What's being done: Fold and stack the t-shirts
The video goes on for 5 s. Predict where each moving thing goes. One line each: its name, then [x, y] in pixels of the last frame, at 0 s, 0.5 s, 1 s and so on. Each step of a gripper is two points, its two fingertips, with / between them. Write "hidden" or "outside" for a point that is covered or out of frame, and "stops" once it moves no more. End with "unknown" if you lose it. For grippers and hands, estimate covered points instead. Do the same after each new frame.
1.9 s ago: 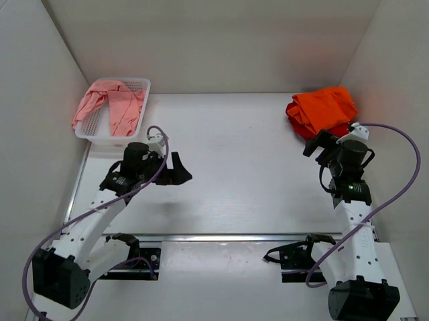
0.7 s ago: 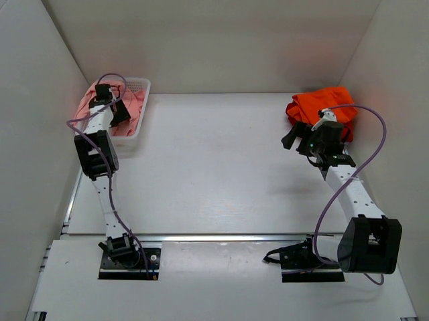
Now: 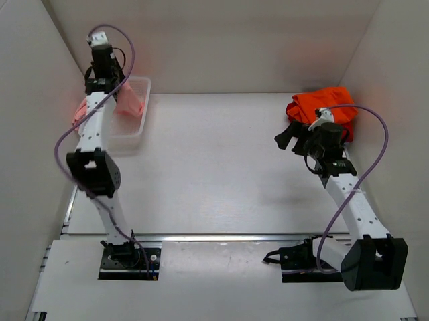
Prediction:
pink t-shirt: [111, 100] [99, 64] [207, 125] [219, 133] [212, 132] [218, 121] [222, 125] [235, 124] [235, 124] [215, 162] [217, 167]
robot's left gripper: [114, 73]/[114, 73] [87, 1]/[87, 1] [214, 78]/[214, 78] [205, 103]/[205, 103] [203, 105]/[203, 105] [181, 87]/[181, 87] [181, 85]/[181, 85] [216, 64]/[216, 64] [199, 79]/[201, 79] [163, 135]/[174, 129] [188, 194]/[198, 192]
robot's right gripper: [276, 137]/[297, 142] [281, 147]/[301, 152] [257, 159]/[275, 155] [226, 165]/[244, 156] [218, 158]/[234, 149] [244, 133]/[246, 132] [301, 120]/[302, 119] [280, 92]/[282, 92] [272, 105]/[274, 104] [218, 219]/[219, 214] [248, 167]/[260, 164]

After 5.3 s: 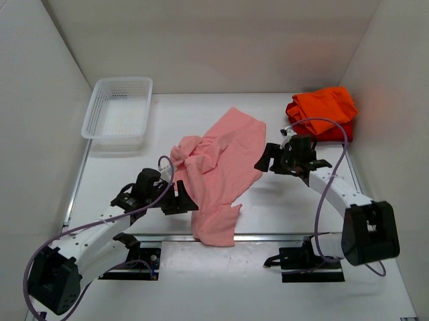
pink t-shirt: [218, 170] [218, 169] [223, 157] [234, 152] [236, 172] [229, 172] [228, 160] [228, 160] [228, 160] [228, 153] [232, 132]
robot's left gripper: [188, 210]/[198, 208] [197, 234]/[203, 233] [196, 173]/[196, 173] [162, 133]/[162, 133] [159, 115]/[159, 115] [167, 122]/[174, 119] [161, 181]/[171, 179] [168, 203]/[181, 201] [167, 210]/[181, 209] [176, 203]/[176, 203] [165, 107]/[165, 107]
robot's right gripper: [255, 166]/[269, 168] [255, 167]/[269, 173] [263, 159]/[265, 159] [313, 132]/[315, 132] [307, 114]/[308, 114] [277, 114]/[288, 116] [295, 171]/[308, 175] [299, 185]/[312, 191] [300, 187]/[315, 195] [290, 185]/[291, 186] [310, 123]/[311, 124]

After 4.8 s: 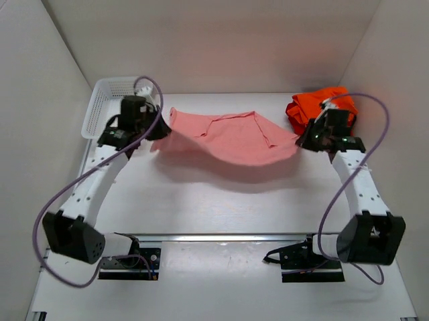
pink t-shirt: [228, 136] [231, 135] [210, 157] [216, 150] [221, 142] [221, 156] [219, 157] [217, 148] [217, 148] [218, 151] [220, 161]
robot's left gripper: [171, 130]/[171, 130] [139, 78]/[139, 78] [161, 71]/[161, 71] [144, 52]/[144, 52] [164, 147]/[164, 147] [169, 191]/[169, 191] [160, 169]/[160, 169] [158, 153]/[162, 149] [157, 169]/[163, 165] [160, 176]/[165, 175] [165, 193]/[165, 193]
robot's right gripper: [298, 143]/[299, 143] [340, 106]/[342, 106] [297, 121]/[298, 121] [310, 69]/[311, 70] [293, 149]/[294, 149] [288, 203]/[289, 204] [292, 183]/[293, 184] [289, 163]/[294, 167] [293, 161]/[303, 164] [283, 173]/[284, 173] [292, 196]/[293, 196]

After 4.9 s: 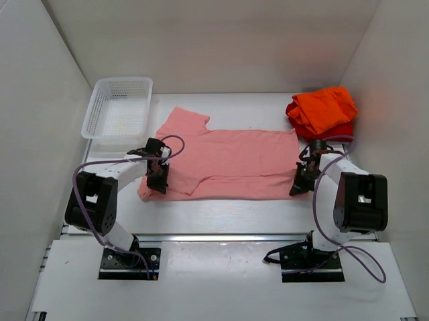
pink t-shirt: [220, 160] [219, 162] [217, 164] [219, 168] [220, 169] stops
robot's left gripper: [165, 191]/[165, 191] [161, 172]/[161, 172] [159, 191]/[165, 191] [155, 183]/[164, 183] [161, 145]/[173, 145] [166, 122]/[181, 122] [169, 118]/[184, 118] [179, 125]/[179, 125] [178, 128]/[178, 128] [178, 129]/[178, 129] [167, 127]/[167, 127]
robot's right gripper: [291, 193]/[292, 194] [296, 182]/[298, 182] [285, 185]/[286, 186] [289, 201]/[291, 202] [303, 183]/[305, 184] [293, 170]/[297, 171] [297, 153]/[302, 156] [295, 147]/[302, 151] [290, 140]/[299, 144] [292, 142]/[294, 143] [298, 136]/[299, 137]

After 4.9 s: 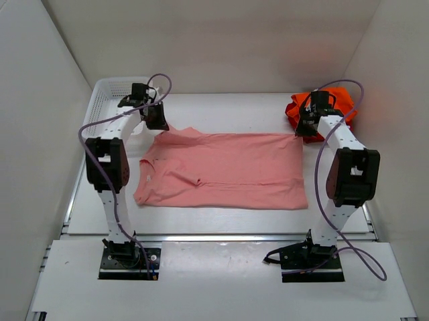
pink t-shirt: [221, 171] [220, 178] [220, 182] [220, 184] [220, 184] [226, 175] [220, 168] stops
robot's left gripper: [169, 129]/[169, 129] [163, 158]/[163, 158] [157, 162]/[157, 162] [156, 169]/[156, 169] [160, 169]/[162, 169] [182, 171]/[183, 171] [204, 124]/[204, 124] [218, 122]/[218, 122] [200, 105]/[200, 105] [198, 183]/[203, 183] [193, 224]/[199, 224]
robot's right gripper: [298, 134]/[299, 135] [297, 163]/[298, 164] [298, 164]/[299, 165] [298, 174]/[300, 175] [298, 159]/[300, 160] [288, 174]/[289, 174] [252, 202]/[253, 202] [219, 213]/[220, 213] [232, 218]/[233, 218] [256, 212]/[262, 214] [243, 222]/[252, 225]

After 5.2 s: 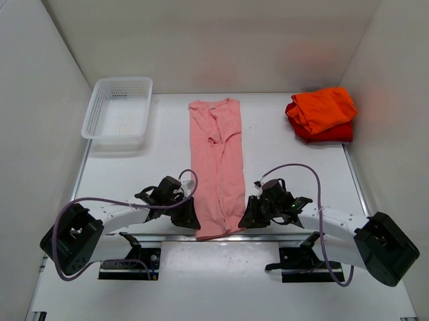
pink t-shirt: [217, 169] [216, 170] [215, 164] [215, 150] [215, 150] [215, 150] [215, 149] [215, 145] [215, 145] [215, 145] [216, 153]
robot's left gripper: [197, 227]/[200, 227] [190, 233]/[190, 233] [193, 189]/[193, 189] [184, 151]/[188, 146] [190, 158]/[195, 154] [192, 155]/[196, 153] [193, 150]/[193, 150] [187, 140]/[190, 138] [187, 177]/[194, 174] [196, 184]/[202, 181] [193, 203]/[193, 203]
robot's right gripper: [239, 226]/[243, 226] [244, 235]/[245, 236] [237, 196]/[238, 196] [237, 150]/[251, 155] [243, 163]/[254, 166] [244, 161]/[247, 162] [242, 155]/[243, 155] [236, 133]/[243, 135] [244, 176]/[254, 179] [239, 179]/[243, 180] [238, 208]/[239, 208]

